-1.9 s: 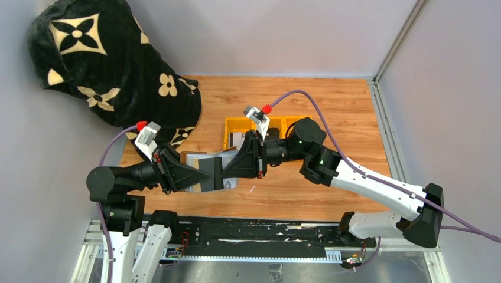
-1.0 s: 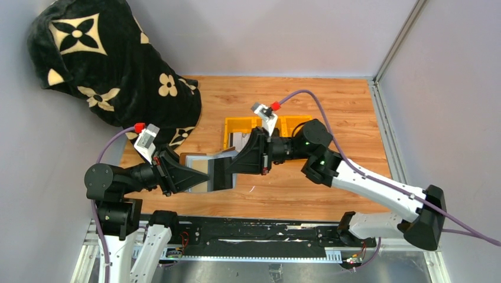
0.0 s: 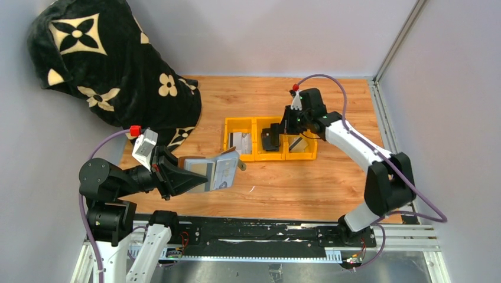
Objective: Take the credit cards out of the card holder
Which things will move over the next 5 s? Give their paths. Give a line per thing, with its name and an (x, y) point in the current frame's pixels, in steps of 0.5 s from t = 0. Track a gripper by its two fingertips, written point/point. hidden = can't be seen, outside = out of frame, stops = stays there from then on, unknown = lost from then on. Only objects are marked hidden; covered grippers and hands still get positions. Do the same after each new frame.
brown card holder: (209, 172) (209, 173) (208, 173) (207, 169) (202, 155) (198, 150) (199, 152) (201, 155) (204, 152) (217, 175) (215, 193)
silver-white card: (225, 172) (225, 173) (225, 173) (224, 168) (221, 152) (217, 146) (218, 148) (221, 151) (218, 147) (220, 170) (215, 187)
robot's left gripper: (207, 175)/(207, 177) (206, 176)/(206, 178) (206, 176)/(206, 178) (205, 172)/(205, 175) (201, 156)/(202, 158) (201, 154)/(201, 156) (199, 154)/(200, 156) (201, 159)/(201, 162) (198, 153)/(203, 170) (196, 159)/(204, 182) (209, 176)/(210, 193)
robot's right gripper: (276, 132)/(276, 132) (267, 136)/(267, 136) (270, 136)/(273, 136) (260, 119)/(274, 115) (252, 158)/(250, 145) (225, 167)/(229, 152) (214, 159)/(213, 148) (229, 169)/(217, 153) (223, 158)/(223, 156) (229, 179)/(229, 175) (222, 191)/(221, 186)

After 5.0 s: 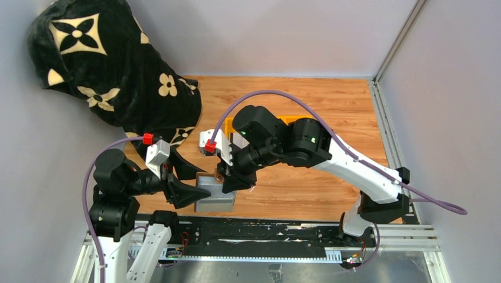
brown card holder: (215, 193) (209, 195) (206, 188) (213, 189) (218, 194) (222, 200) (221, 197) (220, 181) (220, 179) (220, 187) (218, 172)
silver-white card: (215, 187) (209, 189) (206, 181) (210, 181) (208, 188) (211, 195) (210, 191) (207, 176) (207, 176) (207, 186) (207, 173)
robot's left gripper: (209, 175)/(210, 193) (210, 189)/(209, 193) (205, 179)/(206, 183) (205, 169)/(206, 180) (210, 179)/(210, 191) (212, 193)/(210, 204) (211, 197)/(211, 201) (210, 179)/(211, 183) (211, 178)/(211, 185) (212, 186)/(212, 189) (212, 172)/(213, 174)
robot's right gripper: (222, 190)/(222, 186) (215, 198)/(214, 188) (220, 192)/(219, 176) (214, 175)/(214, 173) (204, 185)/(204, 182) (206, 192)/(206, 189) (205, 194)/(205, 188) (232, 189)/(231, 182) (232, 179)/(232, 179) (232, 181)/(233, 173) (239, 172)/(240, 160)

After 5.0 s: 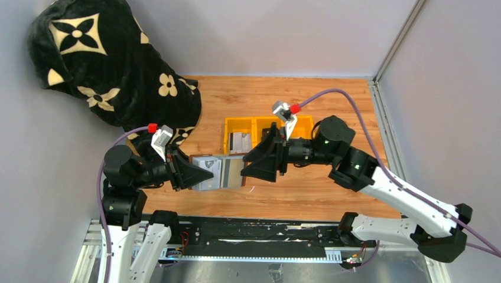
brown card holder: (218, 172) (215, 170) (213, 170) (214, 171) (215, 171) (215, 170) (215, 172) (214, 171) (215, 173) (215, 178) (214, 182)
silver-white card: (207, 173) (207, 171) (205, 171) (205, 172) (210, 173) (214, 172) (217, 173) (246, 157) (260, 138) (245, 136) (239, 142)
robot's left gripper: (212, 172)/(213, 174) (212, 170)/(212, 172) (211, 171)/(211, 173) (211, 170)/(211, 174) (212, 171)/(212, 174) (212, 170)/(212, 173) (211, 170)/(211, 173) (211, 171)/(211, 173) (210, 172)/(210, 176) (208, 177)/(208, 181) (207, 180)/(207, 184)
robot's right gripper: (240, 172)/(241, 160) (219, 178)/(219, 169) (215, 173)/(215, 171) (214, 171)/(214, 171) (220, 170)/(220, 170) (220, 174)/(220, 169) (218, 171)/(218, 171) (248, 159)/(248, 159) (274, 132)/(274, 132) (242, 132)/(242, 132) (233, 139)/(233, 139)

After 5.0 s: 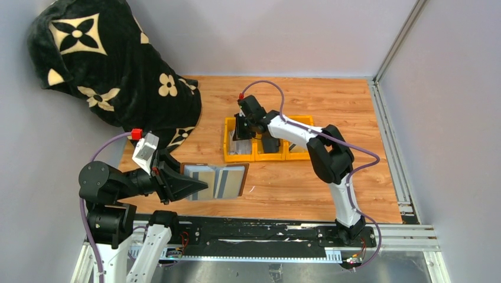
brown card holder: (214, 181) (214, 186) (215, 187) (215, 185) (214, 184) (217, 183) (215, 180) (213, 176) (210, 173) (204, 173) (213, 173)
robot's left gripper: (207, 180)/(207, 184) (207, 184)/(207, 188) (207, 185)/(208, 189) (208, 183)/(208, 188) (207, 180)/(208, 186) (207, 183)/(208, 192) (207, 185)/(208, 194) (204, 176)/(208, 198) (197, 169)/(209, 194) (196, 167)/(207, 186) (194, 168)/(200, 176)
robot's right gripper: (233, 139)/(233, 139) (227, 132)/(241, 131) (240, 129)/(244, 117) (229, 193)/(225, 173) (218, 180)/(218, 178) (223, 178)/(223, 177) (226, 177)/(226, 176) (222, 168)/(222, 167) (213, 167)/(214, 166) (208, 168)/(209, 167) (218, 169)/(219, 168)

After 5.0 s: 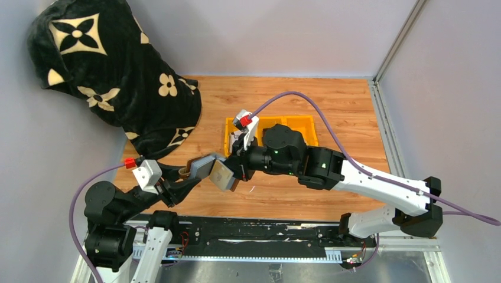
brown card holder: (213, 172) (211, 181) (212, 184) (215, 182) (215, 187) (217, 191) (217, 180) (215, 168) stops
second black card: (202, 170) (200, 178) (200, 181) (201, 181) (203, 188) (205, 192) (205, 183) (204, 171) stops
robot's left gripper: (195, 168)/(200, 177) (197, 168)/(204, 183) (204, 175)/(205, 180) (205, 174)/(206, 179) (205, 177)/(206, 182) (209, 178)/(210, 191) (209, 187)/(209, 191) (206, 165)/(207, 168) stops
robot's right gripper: (217, 168)/(218, 167) (216, 179)/(216, 178) (222, 184)/(226, 171) (229, 178)/(236, 156) (217, 184)/(217, 183) (224, 194)/(224, 193) (225, 189)/(226, 177) (228, 164)/(231, 152) (210, 176)/(214, 168) (212, 173)/(213, 170) (211, 172)/(211, 172)

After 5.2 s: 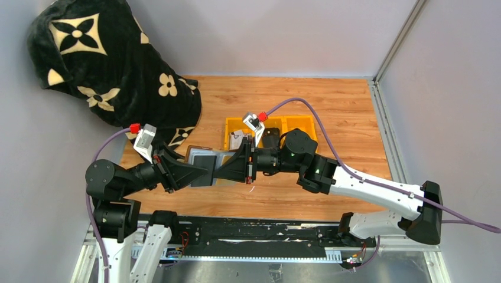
second black card: (204, 170) (205, 171) (202, 164) (207, 167) (211, 168) (211, 167) (217, 164) (259, 143) (272, 138) stops
robot's left gripper: (208, 168)/(208, 171) (209, 169)/(209, 172) (207, 162)/(208, 165) (208, 165)/(209, 168) (208, 166)/(209, 169) (208, 166)/(208, 168) (208, 165)/(208, 168) (206, 162)/(207, 165) (201, 158)/(203, 161) (201, 164)/(203, 167) (202, 166)/(203, 170)
robot's right gripper: (213, 174)/(213, 174) (215, 175)/(215, 174) (212, 165)/(212, 165) (217, 168)/(217, 168) (222, 170)/(222, 170) (214, 175)/(215, 170) (220, 169)/(220, 169) (260, 148)/(260, 148) (279, 145)/(279, 145) (270, 140)/(270, 140) (269, 143)/(269, 143)

